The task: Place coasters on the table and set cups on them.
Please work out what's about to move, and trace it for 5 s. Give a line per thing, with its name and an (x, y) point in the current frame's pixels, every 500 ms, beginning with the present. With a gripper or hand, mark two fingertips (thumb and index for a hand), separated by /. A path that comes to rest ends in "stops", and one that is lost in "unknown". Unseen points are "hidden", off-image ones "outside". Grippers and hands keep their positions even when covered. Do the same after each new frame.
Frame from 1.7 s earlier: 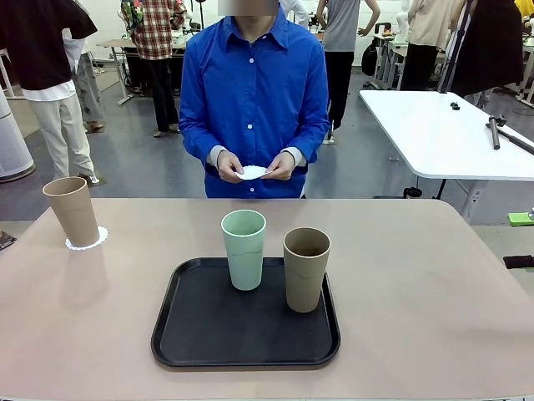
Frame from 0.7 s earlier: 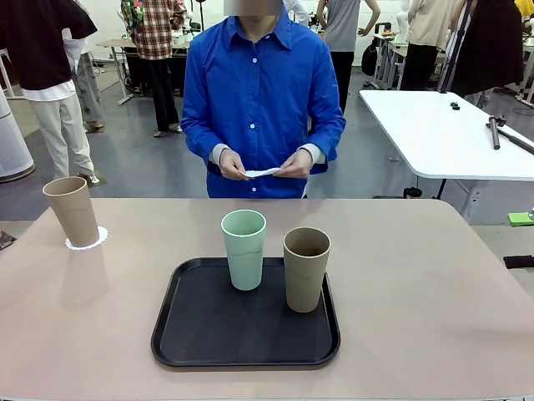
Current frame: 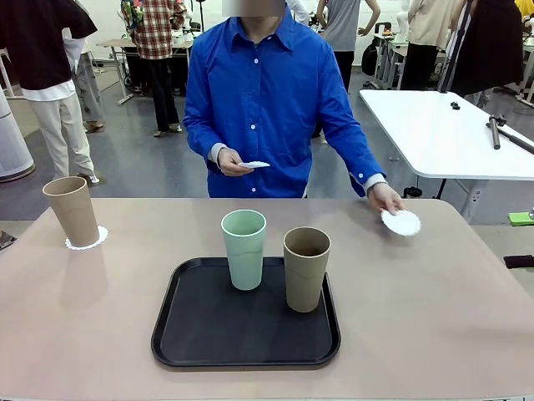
white scalloped coaster: (401, 222) (406, 229) (411, 235) (414, 239) stops
white scalloped coaster: (254, 165) (248, 166) (243, 168) (240, 170) (241, 171) (243, 172) (247, 171) (252, 171) stops
hand on the left: (242, 164)/(253, 169) (237, 166)/(246, 171) (232, 169)/(239, 173) (230, 171)/(235, 174) (231, 171)/(235, 175) (233, 171)/(235, 176) (237, 171)/(239, 176) (241, 171)/(243, 175) stops
hand on the right: (395, 214)/(402, 211) (337, 197)/(339, 198) (278, 180)/(276, 184) (245, 170)/(240, 176) (247, 171)/(243, 176) (250, 172)/(247, 177) (254, 171)/(252, 176) (260, 171)/(258, 176) stops
robot's right gripper: (505, 262)/(508, 222) (505, 262)/(508, 222) (505, 262)/(508, 222) (505, 261)/(508, 221) (491, 215)/(480, 190) (443, 233)/(439, 242) (406, 227)/(401, 253) (405, 226)/(401, 252) (404, 209)/(408, 234) (376, 226)/(380, 247) (369, 237)/(376, 260)

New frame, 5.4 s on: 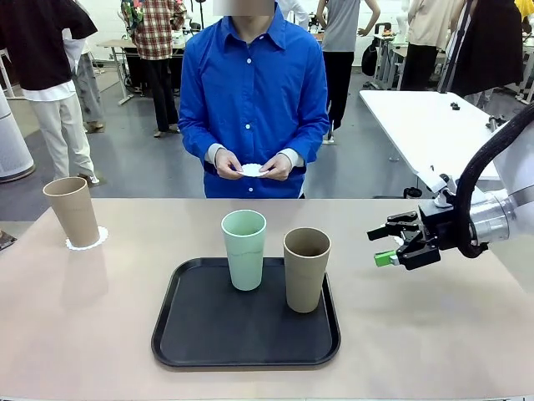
brown plastic cup: (305, 268) (305, 268) (305, 268) (305, 268) (305, 268) (305, 268) (305, 268) (305, 268) (305, 268) (306, 264) (319, 240)
robot's right gripper: (369, 238)/(375, 260) (358, 244)/(371, 269) (345, 249)/(360, 272) (330, 255)/(343, 279) (324, 258)/(335, 281) (314, 263)/(325, 286) (307, 264)/(319, 288) (300, 268)/(313, 292) (292, 271)/(305, 296) (289, 279)/(293, 288) (300, 251)/(311, 271)

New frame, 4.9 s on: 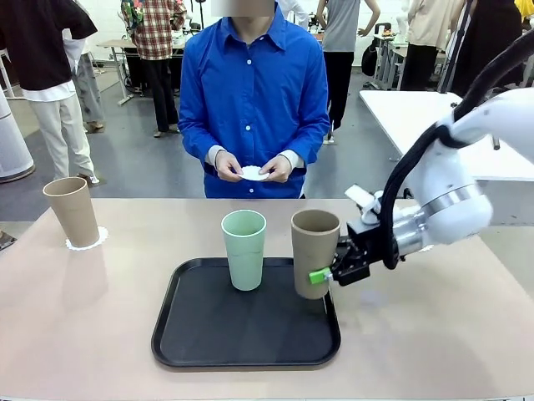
brown plastic cup: (315, 252) (335, 190) (339, 178) (344, 165) (413, 143) (447, 132) (451, 130) (449, 134) (441, 165) (434, 183) (428, 196)
robot's right gripper: (296, 260)/(307, 281) (314, 198)/(325, 215) (317, 178)/(328, 196) (324, 176)/(334, 193) (404, 148)/(407, 159) (435, 139)/(435, 148) (434, 139)/(435, 148) (434, 140)/(435, 149) (423, 171)/(430, 185) (411, 193)/(419, 208) (411, 200)/(419, 214)

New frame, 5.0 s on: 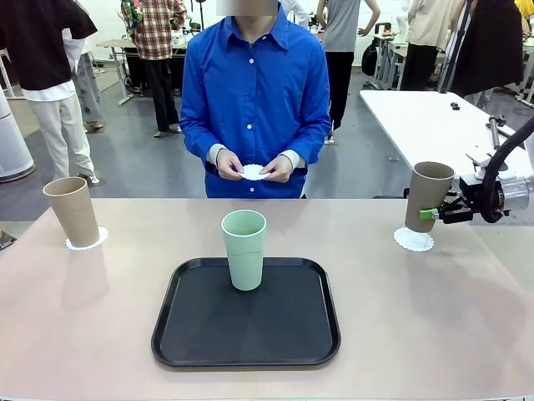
brown plastic cup: (428, 196) (428, 200) (428, 201) (425, 205) (423, 207) stops
robot's right gripper: (411, 200)/(419, 214) (412, 204)/(419, 218) (412, 204)/(420, 218) (409, 208)/(417, 221) (407, 211)/(415, 224) (406, 213)/(414, 226) (406, 212)/(415, 226) (405, 214)/(414, 227) (406, 214)/(416, 229) (408, 213)/(420, 227) (410, 213)/(422, 228)

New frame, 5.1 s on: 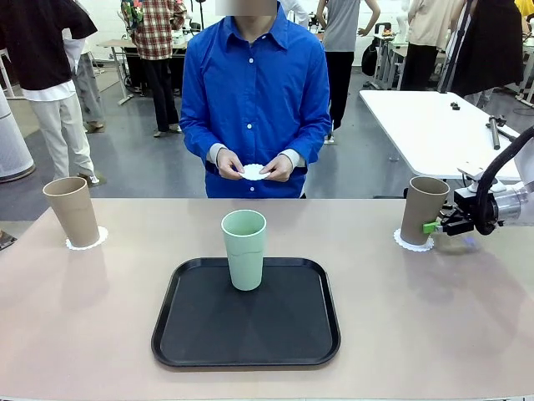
robot's right gripper: (410, 214)/(423, 228) (414, 216)/(428, 231) (421, 216)/(436, 231) (440, 214)/(452, 228) (467, 209)/(470, 222) (495, 201)/(487, 210) (488, 180)/(469, 187) (491, 180)/(472, 187) (490, 180)/(471, 187) (490, 180)/(471, 187) (529, 204)/(501, 206)

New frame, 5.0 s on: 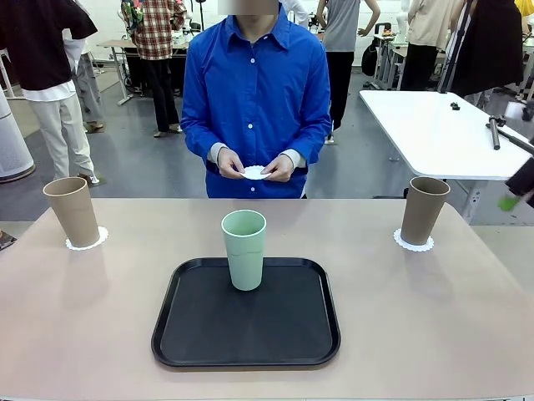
white scalloped coaster: (255, 173) (255, 173) (257, 173) (256, 173) (254, 174) (252, 174) hidden hidden hidden (249, 228) (249, 228)
hand on the left: (244, 173)/(244, 177) (244, 173)/(244, 177) (245, 173)/(245, 177) (245, 172)/(245, 176) (243, 172)/(242, 177) (241, 174)/(241, 179) (240, 173)/(242, 177) (238, 172)/(243, 174) (236, 174)/(241, 177) (234, 173)/(237, 178) (233, 165)/(237, 169)
hand on the right: (261, 173)/(264, 179) (262, 173)/(264, 179) (264, 173)/(265, 179) (265, 173)/(266, 179) (264, 174)/(265, 180) (264, 174)/(262, 180) (264, 190)/(263, 196) (264, 209)/(264, 217) (262, 205)/(261, 211) (259, 185)/(257, 190) outside
robot's right gripper: (529, 204)/(501, 206) outside/(517, 223) outside outside outside outside stops

